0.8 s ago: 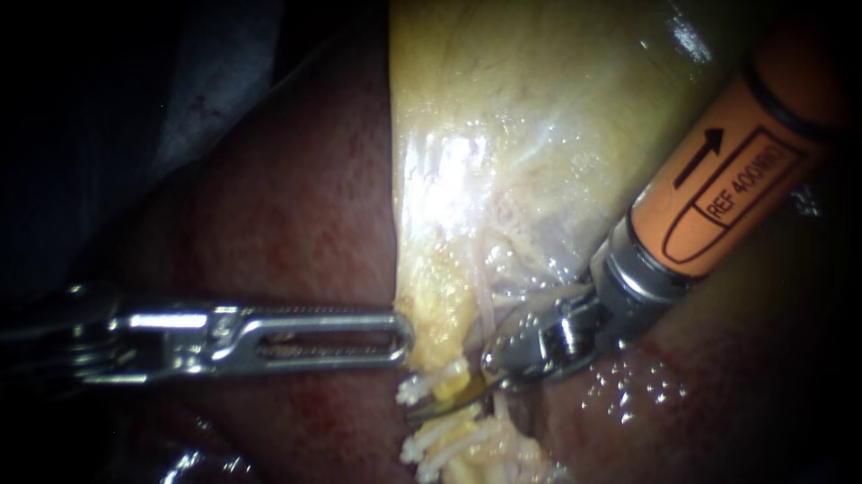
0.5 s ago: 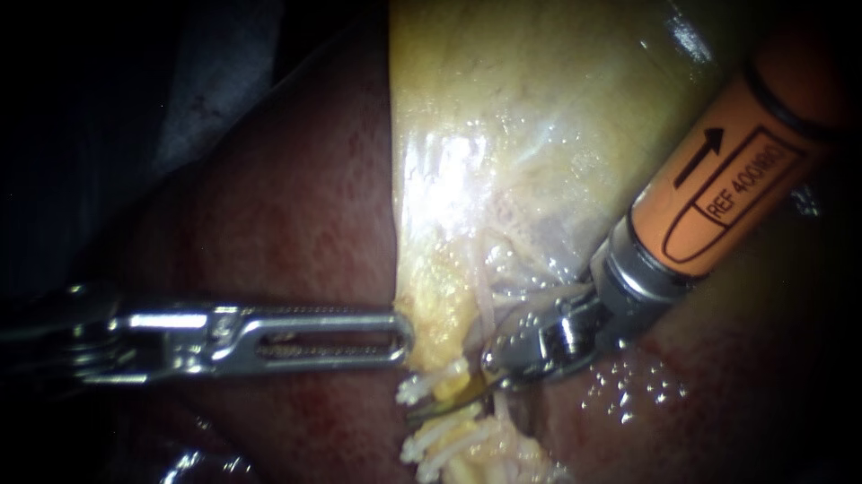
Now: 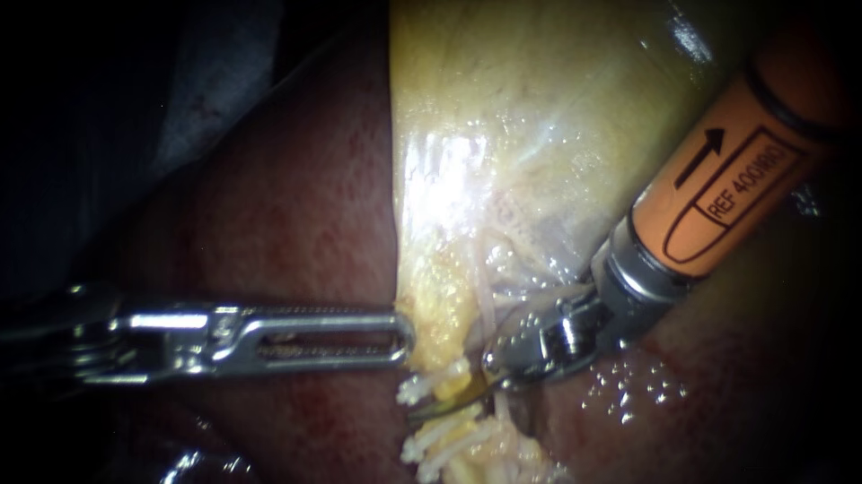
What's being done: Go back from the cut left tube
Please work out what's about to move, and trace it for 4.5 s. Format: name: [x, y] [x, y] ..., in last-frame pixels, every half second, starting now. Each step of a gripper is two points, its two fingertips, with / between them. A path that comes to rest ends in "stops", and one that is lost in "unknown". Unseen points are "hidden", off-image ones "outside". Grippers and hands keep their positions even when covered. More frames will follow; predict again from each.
gallbladder with clipped duct: [555, 156] [555, 156] [555, 156] [555, 156] [555, 156] [555, 156] [555, 156] [560, 153] [569, 150] [578, 147]
left gripper: [409, 332]/[407, 350] [409, 331]/[407, 348] [409, 329]/[407, 347] [408, 328]/[405, 346] [405, 324]/[403, 343] [405, 324]/[403, 343] [407, 324]/[404, 343] [414, 317]/[411, 336] [433, 303]/[430, 322] [452, 289]/[449, 308]
right gripper: [407, 414]/[408, 419] [407, 410]/[413, 439] [408, 407]/[418, 454] [422, 399]/[435, 452] [483, 375]/[505, 434] [554, 312]/[586, 374] [614, 238]/[649, 323] [620, 238]/[656, 321] stops

